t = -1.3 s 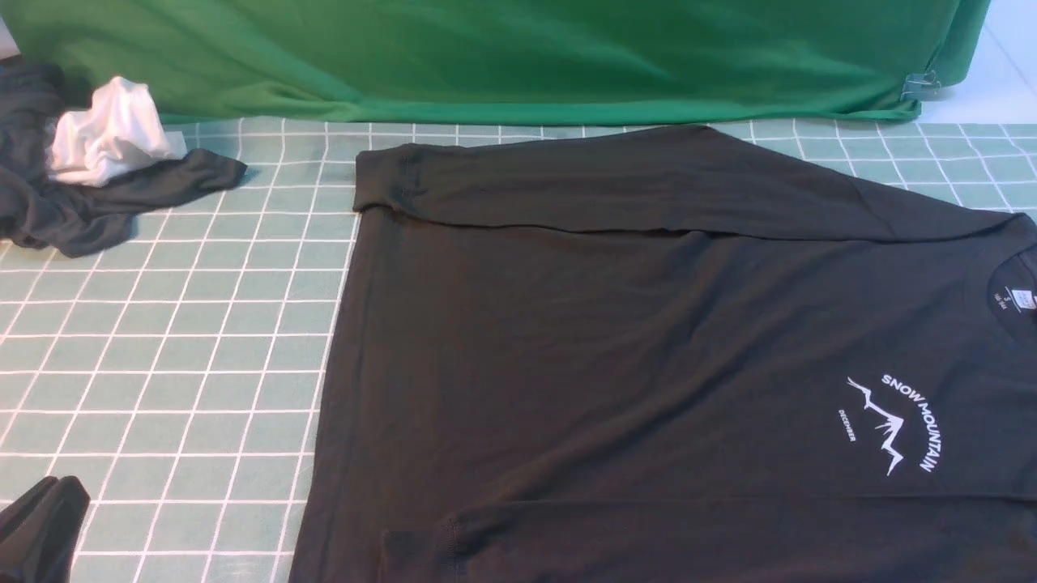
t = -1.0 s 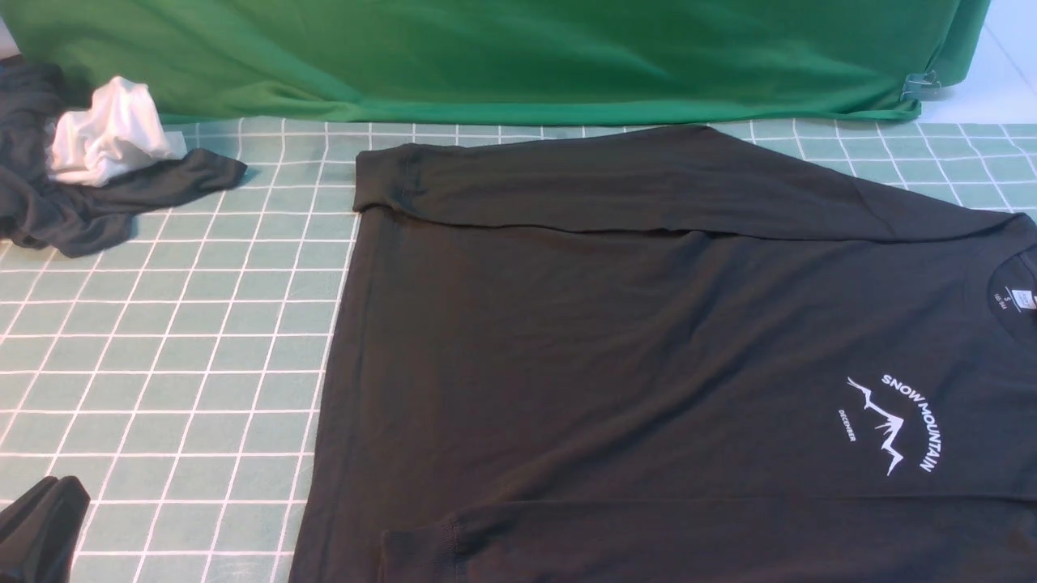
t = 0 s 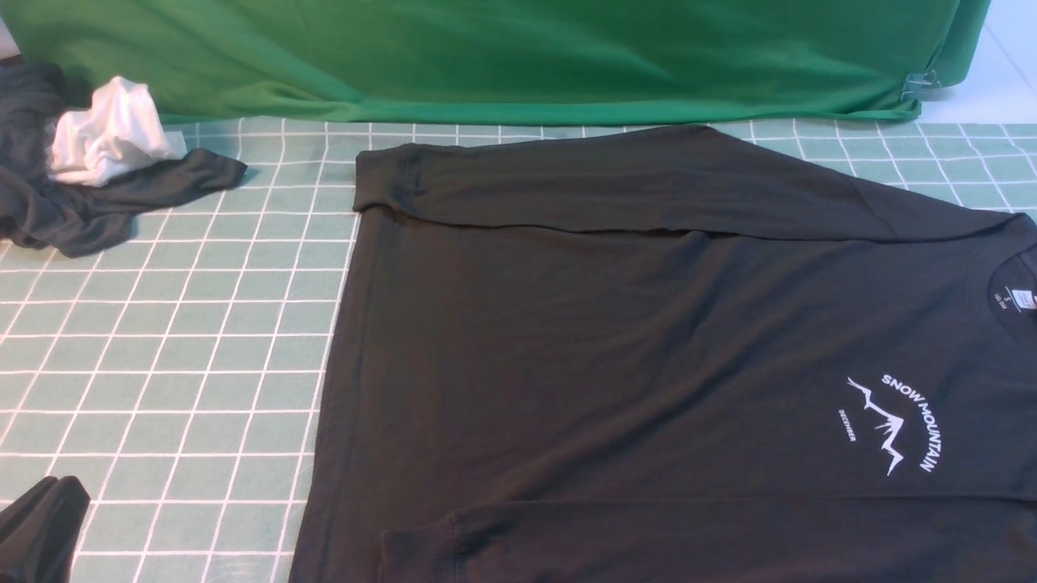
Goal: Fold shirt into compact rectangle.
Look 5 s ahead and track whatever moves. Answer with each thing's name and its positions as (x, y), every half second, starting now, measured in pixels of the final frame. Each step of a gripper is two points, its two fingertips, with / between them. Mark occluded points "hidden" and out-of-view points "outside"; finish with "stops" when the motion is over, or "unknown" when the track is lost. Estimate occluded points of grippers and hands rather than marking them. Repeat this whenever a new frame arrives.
robot's left gripper: (62, 493)/(65, 494) (60, 493)/(63, 493) (77, 470)/(79, 469) (52, 438)/(51, 437) (220, 411)/(222, 410) outside (374, 547)/(431, 551) (390, 552)/(443, 558) (415, 551)/(418, 551) (418, 529)/(420, 529) (432, 452)/(435, 452)

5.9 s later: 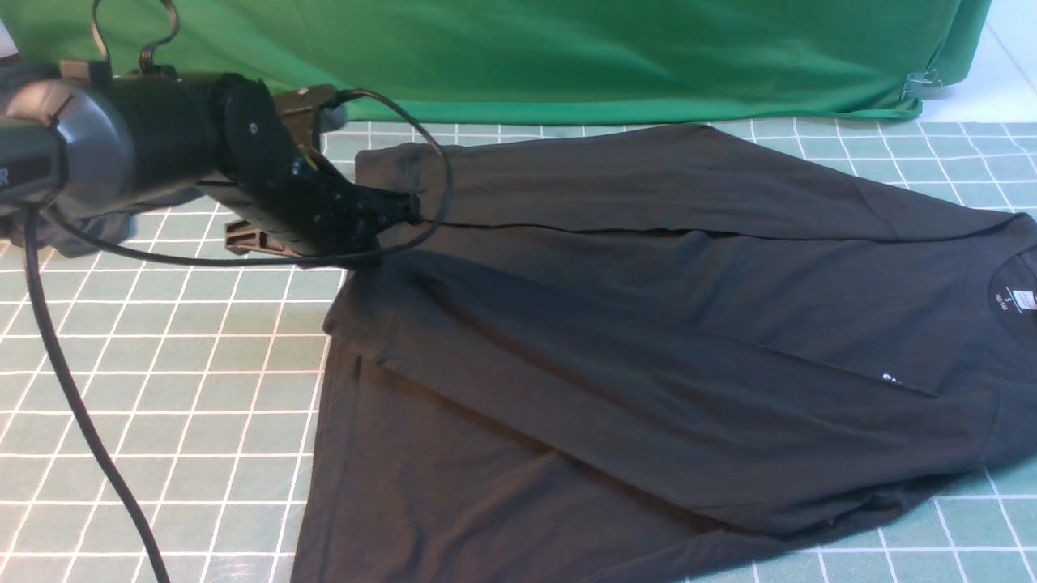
robot's left gripper: (362, 258)/(370, 256) (337, 140)/(386, 116) (395, 229)/(426, 201) (388, 205)/(415, 176) (391, 192)/(394, 189) (385, 126)/(386, 125) (377, 348)/(378, 348) (320, 360)/(370, 352) (264, 379)/(330, 375) outside outside

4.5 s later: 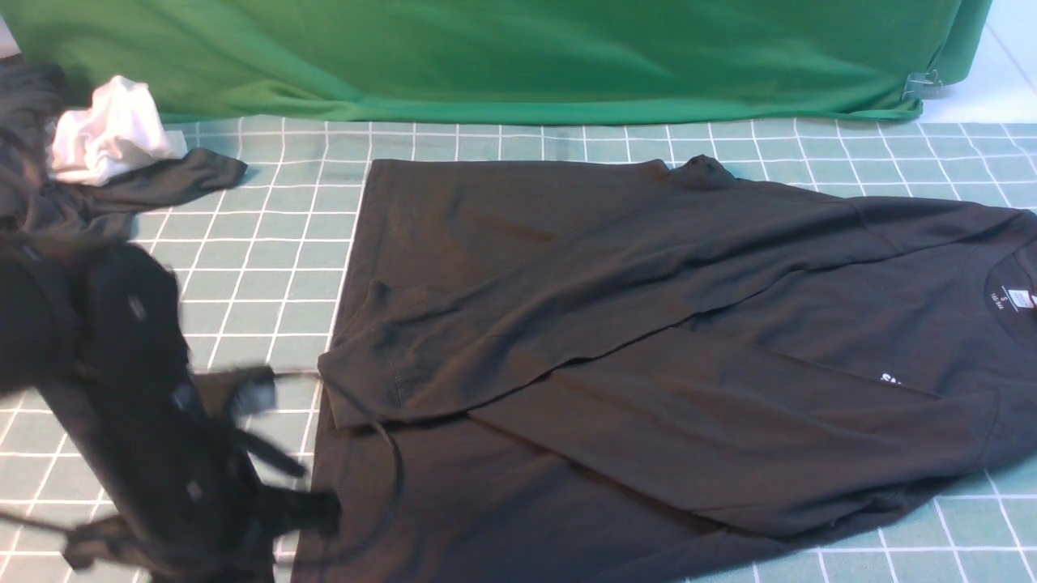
black long-sleeve shirt: (658, 361) (658, 361) (658, 361) (657, 362) (656, 363) (656, 363) (656, 363) (656, 363) (658, 381) (662, 414) (669, 363)
robot's left gripper: outside outside outside outside (282, 567)/(284, 567) (284, 567)/(286, 567) (283, 569)/(285, 568) (283, 569)/(285, 569) (266, 571)/(268, 571) outside (316, 290)/(318, 289)
robot's right gripper: outside outside outside outside (916, 564)/(948, 498) (855, 566)/(863, 494) (840, 538)/(846, 470) (838, 508)/(838, 493) (886, 570)/(888, 563) outside (871, 380)/(875, 377)

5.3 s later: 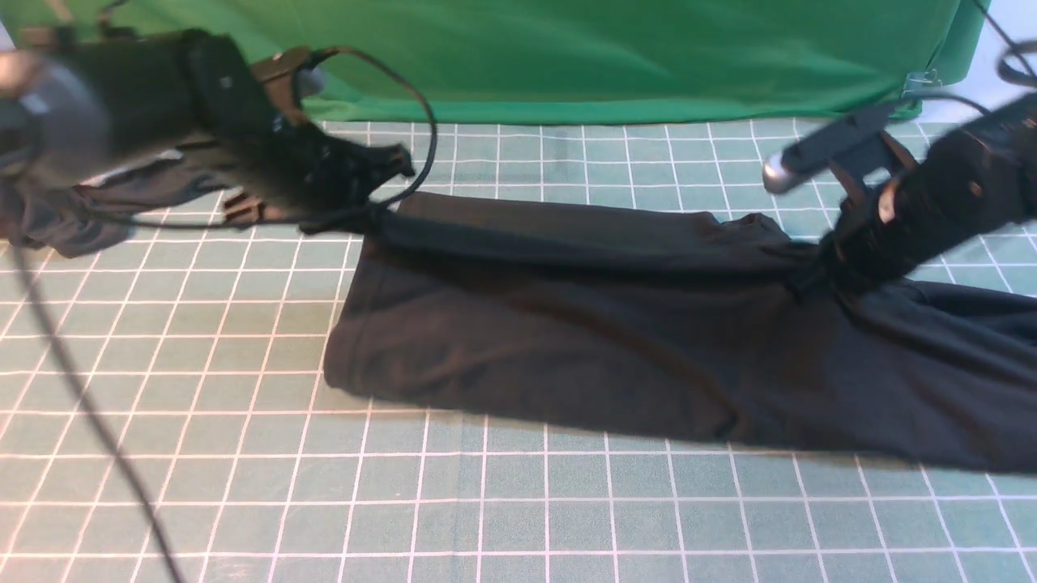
robot's left gripper: (370, 221)/(371, 220) (396, 189)/(401, 187) (340, 110)/(387, 92) (433, 209)/(434, 209) (393, 195)/(394, 195) (377, 177)/(378, 177) (378, 167)/(380, 166) (379, 166)/(380, 165) (379, 165)/(380, 165) (371, 184)/(372, 183) (366, 180)/(367, 180)
robot's right gripper: (832, 275)/(836, 272) (806, 246)/(828, 235) (846, 179)/(851, 178) (754, 284)/(755, 283) (780, 166)/(782, 165) outside outside outside outside outside outside

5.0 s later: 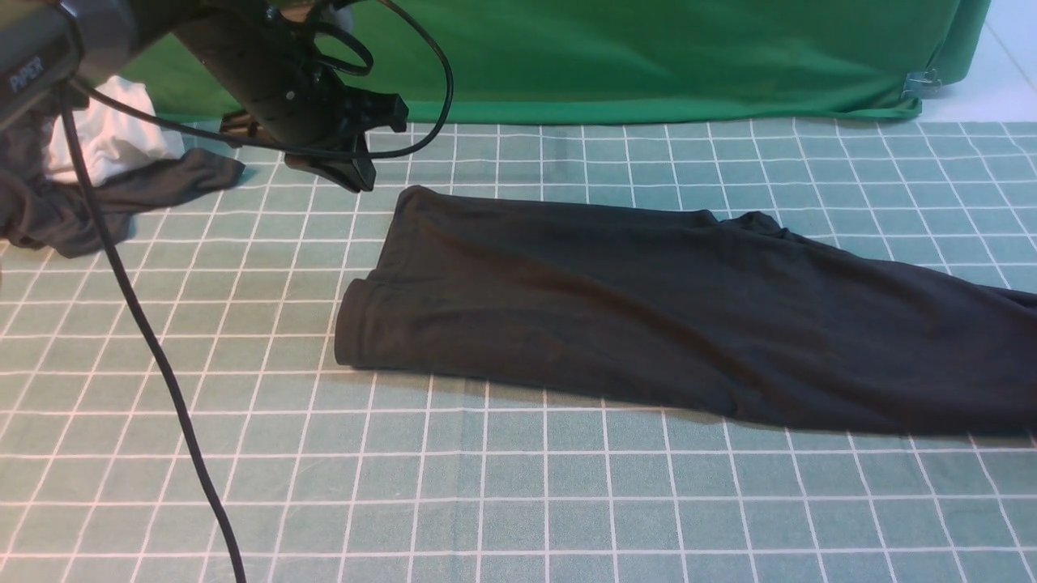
black long-sleeve shirt: (685, 314) (703, 313) (703, 313) (703, 313) (703, 314) (697, 326) (684, 382) (693, 440) (716, 440) (725, 440) (734, 439)
robot's left gripper: (366, 180)/(367, 180) (354, 198)/(355, 198) (347, 332)/(368, 329) (360, 353)/(428, 342) (419, 365)/(433, 363) (420, 364)/(434, 363) (355, 457)/(371, 457) (395, 514)/(414, 514) (386, 381)/(452, 385) (357, 261)/(388, 264) (314, 208)/(316, 208)
robot's right gripper: outside outside outside outside outside outside outside outside outside outside (808, 224)/(814, 225)

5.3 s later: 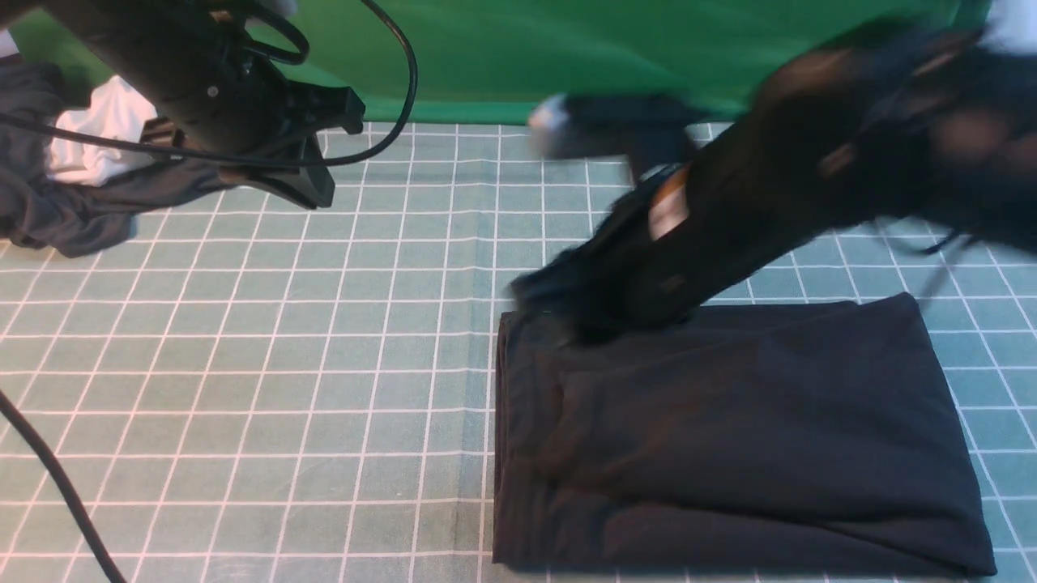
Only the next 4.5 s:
robot's left gripper: (321, 194)/(323, 194) (329, 211)/(331, 211) (329, 213)/(330, 213) (330, 209)/(331, 209) (329, 209)/(331, 209) (327, 209)/(328, 209) (330, 195)/(331, 194) (328, 207)/(330, 207) (264, 170)/(266, 170) (149, 317)/(151, 317)
robot's right gripper: (555, 332)/(591, 325) (631, 300)/(640, 295) outside outside outside outside outside outside stops

